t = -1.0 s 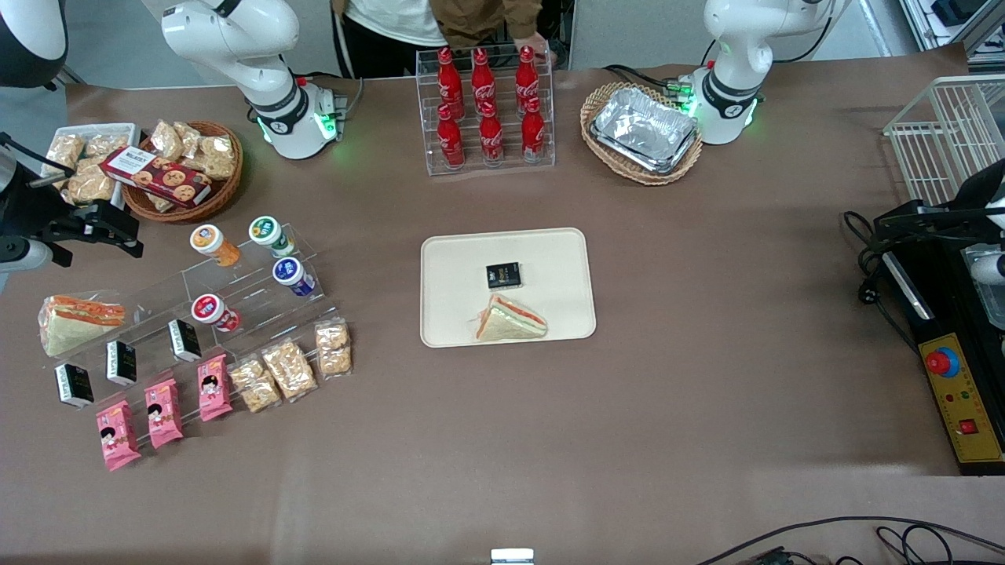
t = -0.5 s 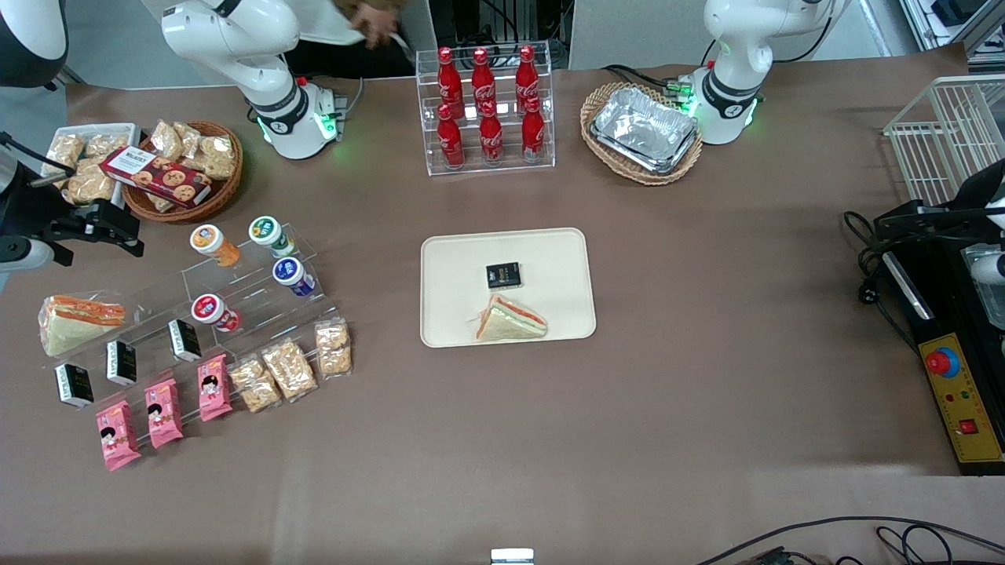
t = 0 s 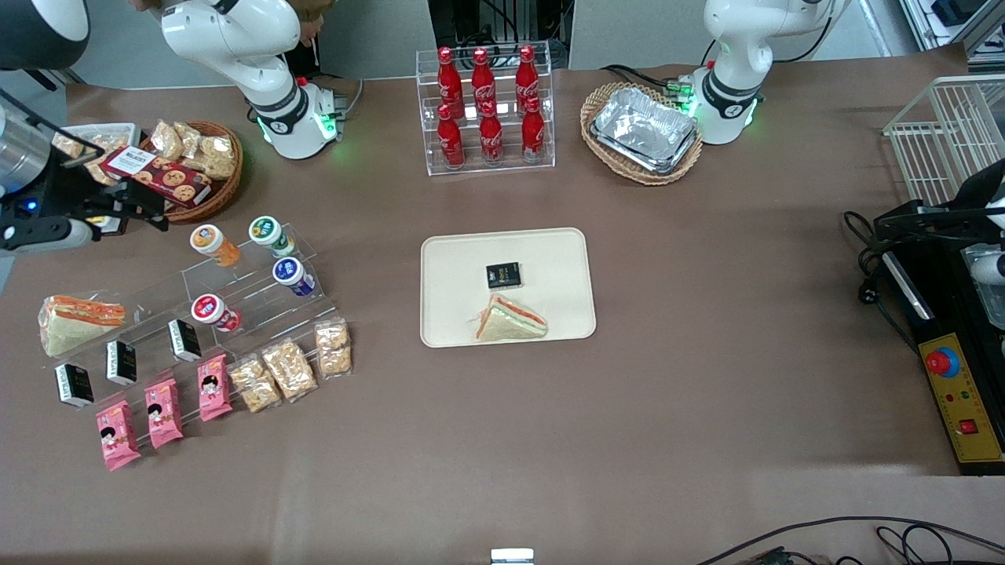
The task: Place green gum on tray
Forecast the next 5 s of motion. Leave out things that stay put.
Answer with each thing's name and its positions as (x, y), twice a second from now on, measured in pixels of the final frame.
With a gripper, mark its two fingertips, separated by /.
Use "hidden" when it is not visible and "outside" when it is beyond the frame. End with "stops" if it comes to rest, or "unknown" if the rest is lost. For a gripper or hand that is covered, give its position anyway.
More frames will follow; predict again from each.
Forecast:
green gum bottle: (270, 235) (270, 235) (270, 235) (270, 235) (270, 235) (270, 235) (269, 235) (260, 235) (248, 232) (230, 214) (273, 209)
gripper: (105, 235)/(165, 225) (152, 222)/(207, 215) (203, 235)/(252, 230) (221, 243)/(268, 239) (232, 241)/(277, 238) (238, 239)/(282, 236) (249, 241)/(277, 240) (249, 242)/(276, 240) (225, 232)/(254, 230) (187, 210)/(220, 208) (239, 202)/(272, 202)

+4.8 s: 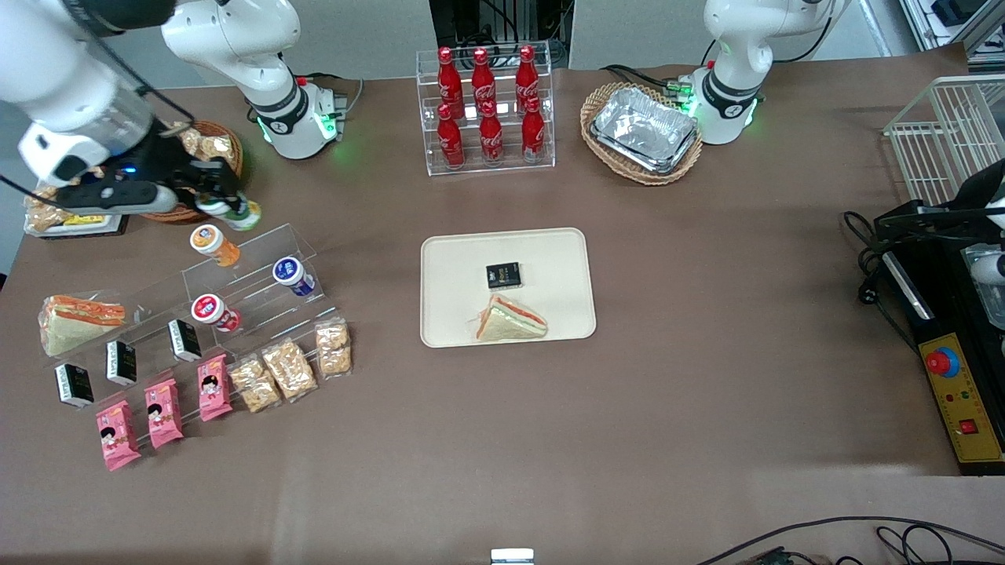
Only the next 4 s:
green gum bottle: (240, 212) (341, 203) (418, 224) (445, 246) stops
gripper: (205, 208)/(239, 206) (319, 198)/(350, 201) (416, 222)/(442, 227) (427, 241)/(451, 247) (432, 253)/(455, 259) (429, 251)/(461, 261) (425, 255)/(463, 268) (413, 214)/(461, 227) (306, 207)/(365, 213)

